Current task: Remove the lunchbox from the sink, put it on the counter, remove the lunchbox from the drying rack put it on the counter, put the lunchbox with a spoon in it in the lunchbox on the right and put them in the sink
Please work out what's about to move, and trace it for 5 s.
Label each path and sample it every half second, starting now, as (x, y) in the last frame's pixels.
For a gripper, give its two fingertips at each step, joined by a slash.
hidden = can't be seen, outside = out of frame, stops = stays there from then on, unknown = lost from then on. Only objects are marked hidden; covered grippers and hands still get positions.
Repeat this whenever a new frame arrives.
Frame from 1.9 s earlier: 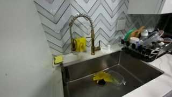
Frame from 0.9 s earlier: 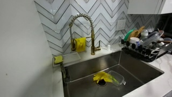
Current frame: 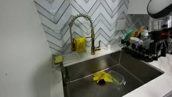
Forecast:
small clear lunchbox: (116, 78) (116, 78) (116, 78) (116, 78) (116, 78) (116, 78) (116, 78) (116, 78) (116, 78) (115, 78) (112, 77)
green plastic spoon: (114, 79) (114, 79) (114, 79) (114, 79) (114, 79) (114, 79) (114, 79) (114, 79) (114, 79) (113, 79) (110, 79)
gripper: (163, 56)/(156, 60) (160, 57)/(153, 61) (135, 61)/(128, 65) (131, 61)/(124, 65) (128, 66)/(121, 70) (122, 71)/(116, 74) (122, 70)/(115, 74) (120, 71)/(114, 74) (118, 71)/(113, 74) (116, 72)/(114, 74) (114, 72)/(114, 72)

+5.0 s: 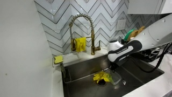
small clear lunchbox: (112, 77) (117, 71) (122, 65) (124, 64) (131, 63) (141, 63) (142, 63) (151, 64) (161, 69) (166, 71) (168, 71)
green plastic spoon: (110, 79) (115, 73) (120, 68) (121, 67) (129, 66) (137, 66) (138, 66) (146, 67) (157, 71) (163, 72) (164, 72)
gripper: (114, 72)/(114, 72) (115, 67)/(115, 68) (123, 59)/(123, 60) (125, 58)/(125, 58) (132, 56)/(132, 57) (143, 55)/(142, 56) (142, 55)/(142, 56) (152, 56)/(151, 57) (165, 61)/(165, 62) (168, 62)/(167, 62) outside/(171, 63)

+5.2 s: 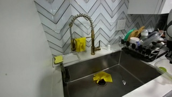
large clear lunchbox: (150, 39) (150, 39) (150, 39) (150, 39) (150, 39) (150, 39) (150, 39) (150, 39) (150, 39) (150, 38) (155, 34)
gripper: outside outside outside outside outside outside outside/(163, 33) (170, 33)/(155, 33) (163, 36)/(153, 35) (162, 35)/(159, 35) (167, 30)/(164, 30)

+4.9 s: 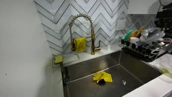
large clear lunchbox: (152, 35) (163, 31) (168, 31) (169, 39) (170, 50) (170, 61) (169, 65) (166, 65) (167, 65) (166, 63) (167, 62)
gripper: (165, 32)/(162, 32) outside outside outside outside outside outside outside outside outside outside

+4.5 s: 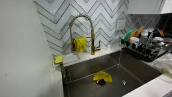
large clear lunchbox: (166, 63) (167, 62) (168, 62) (168, 62) (168, 62) (168, 62) (168, 62) (168, 61) (169, 61) stops

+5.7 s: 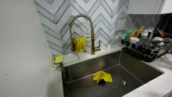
small clear lunchbox: hidden hidden hidden hidden hidden (171, 57) (171, 54) (171, 50) (168, 47) (160, 45) (159, 45)
large clear lunchbox: (170, 60) (170, 60) (170, 60) (170, 60) (170, 60) (170, 58) (170, 55) (169, 52) (166, 48) (158, 47) (156, 47)
gripper: outside outside outside outside outside outside outside outside outside (167, 44)/(166, 44) (167, 43)/(166, 43)

